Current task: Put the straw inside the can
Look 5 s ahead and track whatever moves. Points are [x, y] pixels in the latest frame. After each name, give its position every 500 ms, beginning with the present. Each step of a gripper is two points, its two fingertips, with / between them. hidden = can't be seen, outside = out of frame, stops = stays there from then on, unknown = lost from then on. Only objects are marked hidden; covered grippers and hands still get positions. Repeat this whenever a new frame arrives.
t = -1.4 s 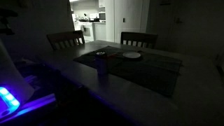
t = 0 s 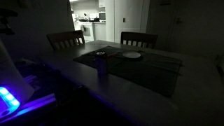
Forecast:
gripper: outside [113, 9]/[102, 8] [115, 25]/[105, 23] [113, 33]/[104, 30] [111, 34]/[102, 32] [109, 43]/[99, 40] [109, 54]/[99, 50] [109, 59]/[99, 55] [110, 59]/[100, 55] [110, 58]/[101, 55] [107, 59]/[98, 55]

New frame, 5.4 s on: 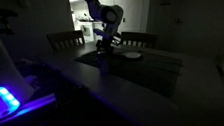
gripper: [106, 58]/[98, 54] [106, 59]/[99, 54] [102, 59]/[96, 53] [103, 59]/[97, 54] [104, 59]/[97, 54] [105, 59]/[98, 53] [110, 47]/[102, 42] [113, 47]/[104, 43] [116, 53]/[107, 49] [117, 52]/[109, 49] [117, 54]/[109, 51]

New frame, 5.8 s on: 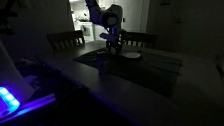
striped straw: [105, 56] [105, 56] [105, 56] [106, 57] [106, 55] [105, 51] [105, 47] [105, 42] [107, 37] [107, 33] [106, 32]
gripper: [117, 55]/[110, 52] [117, 55]/[111, 53] [117, 55]/[112, 53] [116, 55]/[115, 54] [116, 55]/[115, 54] [115, 51]/[114, 51] [115, 45]/[114, 45] [116, 39]/[115, 39] [116, 32]/[115, 32] [115, 25]/[113, 25] [114, 26]/[113, 26]

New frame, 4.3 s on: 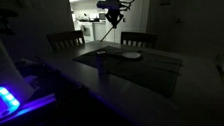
striped straw: [107, 34] [107, 33] [108, 32] [109, 31] [106, 28] [102, 25] [95, 28] [98, 27] [104, 27] [107, 32] [109, 34]
gripper: [116, 28]/[115, 28] [114, 26]/[113, 26] [116, 26]/[114, 25] [118, 23]/[117, 23] [118, 16]/[117, 16] [113, 16]/[112, 15] [106, 15]/[105, 15] [107, 12]/[106, 12] [111, 12]/[109, 12] [113, 17]/[111, 17] [116, 22]/[114, 22]

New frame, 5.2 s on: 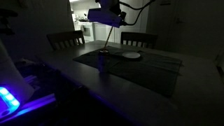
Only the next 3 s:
striped straw: [110, 34] [111, 37] [110, 36] [105, 37] [101, 50] stops
gripper: [116, 23]/[115, 23] [117, 27]/[115, 26] [122, 28]/[113, 26] [126, 27]/[112, 23] [127, 27]/[113, 24] stops

